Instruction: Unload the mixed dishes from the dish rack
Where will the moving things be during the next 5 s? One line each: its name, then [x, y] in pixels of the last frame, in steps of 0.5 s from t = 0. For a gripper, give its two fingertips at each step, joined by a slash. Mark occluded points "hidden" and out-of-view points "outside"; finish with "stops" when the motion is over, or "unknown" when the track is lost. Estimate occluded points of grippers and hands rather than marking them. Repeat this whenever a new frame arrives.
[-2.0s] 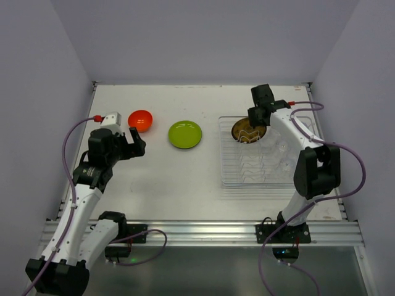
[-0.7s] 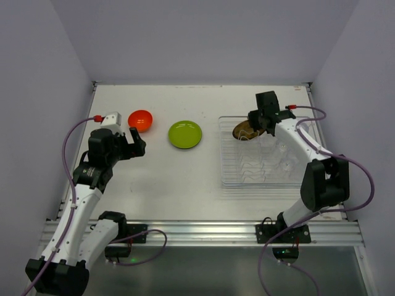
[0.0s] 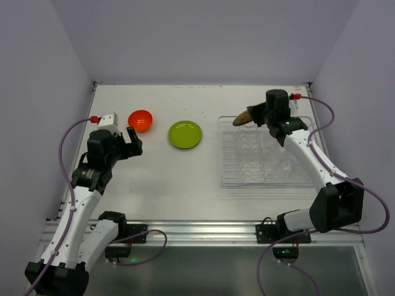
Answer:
yellow patterned plate: [247, 116] [244, 107] [219, 134] [207, 152] [206, 150] [206, 145] [200, 140] [180, 129] [184, 134] stops
robot's left gripper: [118, 145]/[141, 142] [116, 145]/[138, 141] [164, 125]/[179, 121] [192, 140]/[207, 137] [183, 139]/[200, 136] [185, 139]/[194, 136] [187, 136]/[188, 136] [164, 128]/[165, 128] [170, 132]/[170, 132] [168, 134]/[174, 131] [166, 132]/[183, 125]
robot's right gripper: [249, 108]/[250, 109] [241, 107]/[241, 107] [216, 156]/[216, 155] [209, 168]/[209, 167] [208, 167]/[209, 166] [205, 162]/[205, 161] [201, 159]/[203, 154] [221, 138]/[245, 127] [231, 136]/[255, 131] [229, 137]/[253, 132] [228, 138]/[251, 132]

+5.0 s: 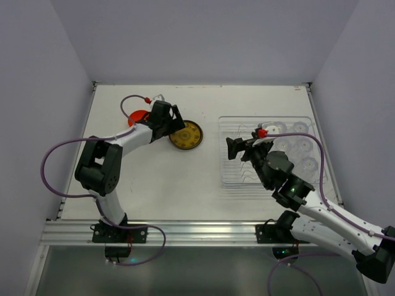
robot's left gripper: [166, 132]/[183, 125] [152, 125]/[174, 119] [117, 139]/[142, 135] [105, 145]/[130, 138] [111, 149]/[135, 144] [114, 149]/[138, 145] stops
robot's right gripper: [228, 138]/[251, 132] [230, 139]/[253, 135] [250, 138]/[273, 140] [266, 146]/[291, 150] [276, 151]/[299, 159] [279, 154]/[300, 166] [277, 157]/[296, 168] [278, 159]/[294, 169] [280, 159]/[294, 169] [281, 158]/[295, 168] [282, 155]/[297, 165]

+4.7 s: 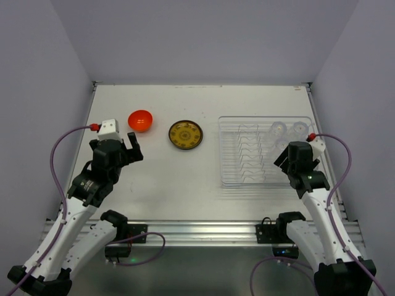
clear drinking glass: [284, 168] [279, 164] [246, 149] [221, 155] [216, 153] [185, 148] [130, 146] [129, 155] stops
robot's left gripper: [114, 149]/[138, 145] [116, 149]/[140, 145] [164, 145]/[177, 151] [205, 160]/[208, 169] [216, 161]/[216, 162] [199, 146]/[199, 147] [136, 148]/[137, 148] [136, 156]/[136, 156] [129, 154]/[143, 153] [117, 130]/[141, 128] [119, 147]/[142, 146]
robot's right gripper: [282, 159]/[296, 169] [283, 151]/[297, 160] [254, 142]/[264, 145] [228, 150]/[230, 148] [223, 154]/[223, 150] [234, 141]/[245, 142] [249, 139]/[268, 144] [251, 143]/[272, 146] [250, 144]/[271, 147] [263, 140]/[284, 150] [276, 143]/[296, 154]

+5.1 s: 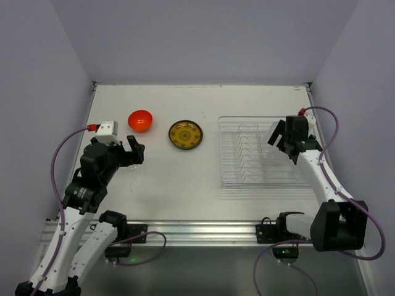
clear drinking glass: [280, 148] [280, 148] [280, 148] [280, 149] [266, 148] [248, 147] [241, 152] [238, 153] [214, 140] [163, 153] [158, 159]
robot's left gripper: [120, 146]/[143, 146] [120, 146]/[143, 145] [120, 146]/[143, 145] [119, 146]/[143, 146] [154, 140]/[168, 146] [216, 157]/[221, 170] [232, 157]/[236, 171] [238, 164]/[238, 165] [215, 145]/[215, 145] [170, 158]/[171, 158] [166, 163]/[166, 163]
robot's right gripper: [275, 141]/[295, 151] [274, 140]/[291, 147] [275, 141]/[289, 147] [277, 140]/[292, 146] [273, 137]/[287, 143] [253, 141]/[262, 143] [251, 149]/[255, 147] [249, 155]/[250, 148] [260, 134]/[275, 136] [263, 142]/[282, 147] [261, 144]/[280, 147]

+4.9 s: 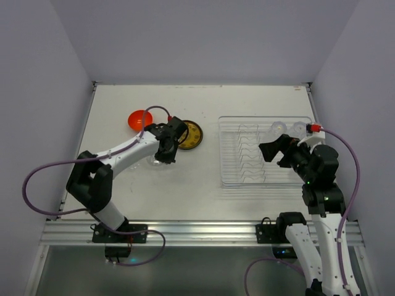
clear drinking glass: [276, 132] [276, 132] [276, 132] [276, 132] [276, 132] [276, 132] [276, 132] [257, 131] [242, 141] [239, 147] [220, 139]
robot's left gripper: [166, 162]/[166, 162] [160, 160]/[170, 164] [148, 135]/[171, 139] [126, 149]/[150, 151] [129, 148]/[153, 151] [132, 148]/[155, 151] [132, 149]/[156, 152] [171, 142]/[186, 150] [216, 146]/[223, 158] [238, 155]/[238, 156] [225, 145]/[225, 145]
robot's right gripper: [261, 144]/[280, 147] [260, 145]/[279, 148] [265, 141]/[284, 149] [270, 123]/[290, 133] [270, 121]/[289, 130] [271, 126]/[285, 133] [275, 126]/[289, 133] [266, 124]/[280, 130] [247, 139]/[251, 137] [247, 151]/[247, 145] [253, 136]/[265, 136]

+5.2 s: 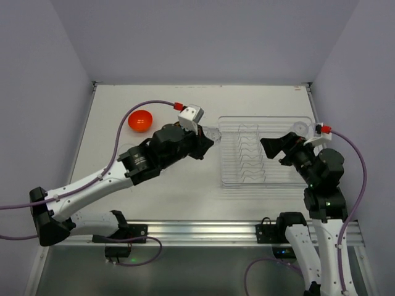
clear drinking glass: [209, 134] [186, 162] stops
robot's left gripper: [212, 141]/[213, 142] [194, 166]/[194, 167] [193, 167]/[193, 168] [187, 163]/[197, 169] [183, 140]/[204, 150] [128, 138]/[153, 139] [124, 150]/[148, 151] [128, 152]/[152, 152] [133, 153]/[157, 155] stops
robot's right gripper: [263, 138]/[279, 143] [272, 144]/[292, 150] [271, 144]/[291, 150] [270, 144]/[291, 150] [270, 140]/[290, 148] [291, 129]/[308, 145] [302, 130]/[316, 148] [295, 141]/[312, 156] [293, 137]/[311, 150] [292, 139]/[310, 151] [295, 136]/[312, 146]

